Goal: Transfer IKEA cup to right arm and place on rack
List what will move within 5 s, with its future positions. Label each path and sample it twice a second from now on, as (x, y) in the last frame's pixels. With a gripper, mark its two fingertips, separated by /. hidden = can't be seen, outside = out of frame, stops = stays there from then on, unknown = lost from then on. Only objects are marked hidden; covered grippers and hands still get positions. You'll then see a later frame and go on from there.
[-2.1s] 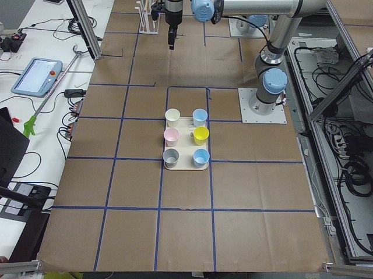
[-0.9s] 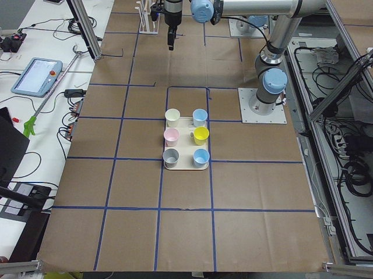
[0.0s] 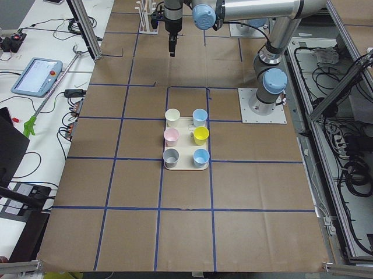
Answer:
cream plastic cup: (173, 117) (173, 117) (173, 117) (173, 117) (173, 117) (173, 117) (173, 117) (173, 118) (173, 115) (174, 109) (171, 98)
robot's left gripper: (173, 57)/(175, 45) (174, 71)/(175, 59) (174, 90)/(175, 76) (169, 105)/(170, 91) (174, 117)/(174, 103) (175, 117)/(175, 104) (175, 119)/(175, 106) (174, 119)/(175, 108) (174, 114)/(174, 112) (174, 109)/(174, 109) (176, 91)/(176, 91)

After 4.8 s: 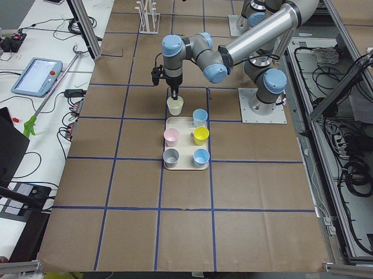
cream plastic cup: (175, 105) (164, 86) (154, 67) (146, 50) (148, 43) (151, 37) (157, 32) (161, 28) stops
robot's left gripper: (176, 99)/(176, 98) (172, 84)/(172, 84) (156, 63)/(156, 62) (150, 45)/(150, 45) (154, 40)/(155, 40) (155, 34)/(156, 34) (161, 29)/(161, 29) (168, 24)/(169, 24) stops
robot's right gripper: (184, 2)/outside (174, 8)/(174, 3) (168, 10)/(171, 13) (164, 5)/(171, 14) (165, 1)/(173, 14) (166, 5)/(174, 18) (165, 5)/(173, 18) (164, 6)/(173, 19) (162, 11)/(170, 23) (158, 14)/(167, 26) (155, 17)/(164, 28)

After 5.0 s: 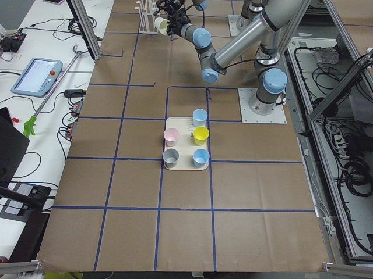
cream plastic cup: (163, 26) (163, 26) (163, 26) (163, 26) (161, 24) (159, 20) (154, 14) (145, 3) hidden hidden hidden
robot's left gripper: (169, 23)/(169, 23) (169, 23)/(169, 23) (168, 23)/(169, 23) (168, 22)/(168, 22) (165, 24)/(169, 20) (161, 30)/(173, 20) (160, 36)/(171, 25) (149, 51)/(156, 37) (154, 64)/(155, 50) (168, 56)/(168, 43) (177, 57)/(178, 45)
robot's right gripper: (155, 17)/(164, 28) (154, 19)/(163, 31) (154, 21)/(162, 31) (154, 23)/(161, 30) (154, 22)/(161, 30) (153, 21)/(160, 29) (144, 8)/(150, 17) outside outside outside outside

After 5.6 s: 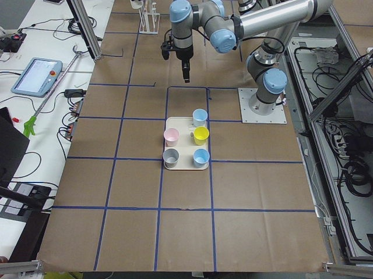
cream plastic cup: (136, 2) (137, 6) (138, 10) stops
light blue plastic cup: (200, 117) (200, 117) (200, 117) (200, 117) (200, 117) (201, 114) (202, 110) (204, 107) (197, 97) (184, 83) (162, 64)
robot's left gripper: (187, 82)/(187, 69) (197, 99)/(196, 85) (200, 107)/(199, 94) (199, 114)/(198, 101) (197, 118)/(197, 106) (199, 117)/(198, 107) (200, 112)/(200, 112) (203, 104)/(203, 103) (202, 90)/(202, 90) (184, 78)/(184, 77) (163, 57)/(163, 56)
robot's right gripper: outside (132, 3)/outside (133, 5)/outside (132, 1)/outside outside outside outside/(147, 3) outside/(154, 11) outside/(155, 12) outside/(154, 10) outside/(154, 9)

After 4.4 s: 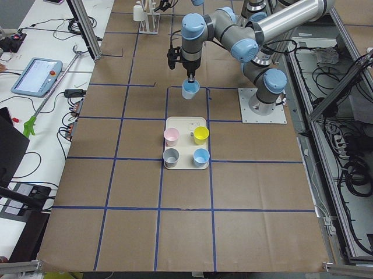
light blue plastic cup: (191, 89) (169, 69) (147, 50) (142, 37) (144, 27) (153, 22) (156, 20) (158, 18) stops
robot's left gripper: (192, 83)/(192, 83) (168, 63)/(168, 62) (152, 44)/(152, 43) (144, 31)/(144, 31) (152, 27)/(152, 27) (160, 21)/(160, 21) (165, 17)/(166, 16) stops
robot's right gripper: outside/(154, 11) outside/(154, 8) outside/(154, 11) outside/(154, 12) outside/(152, 10) outside/(153, 12) (148, 4)/(156, 17) (154, 7)/(162, 20) (156, 1)/(163, 15) (155, 1)/(163, 15) (154, 5)/(161, 19)

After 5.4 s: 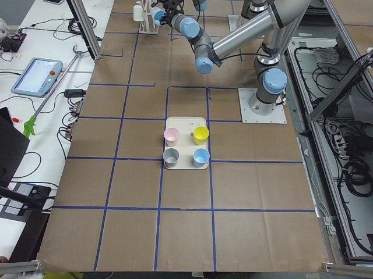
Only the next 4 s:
robot's left gripper: (166, 15)/(166, 15) (165, 15)/(166, 15) (165, 15)/(166, 15) (165, 15)/(166, 15) (163, 16)/(168, 14) (156, 20)/(170, 14) (150, 27)/(164, 19) (141, 51)/(150, 40) (142, 60)/(147, 48)
robot's right gripper: (152, 8)/(160, 21) (153, 9)/(160, 22) (152, 9)/(159, 22) (152, 11)/(158, 21) (152, 12)/(158, 21) (151, 11)/(157, 21) (146, 4)/(151, 14) outside outside

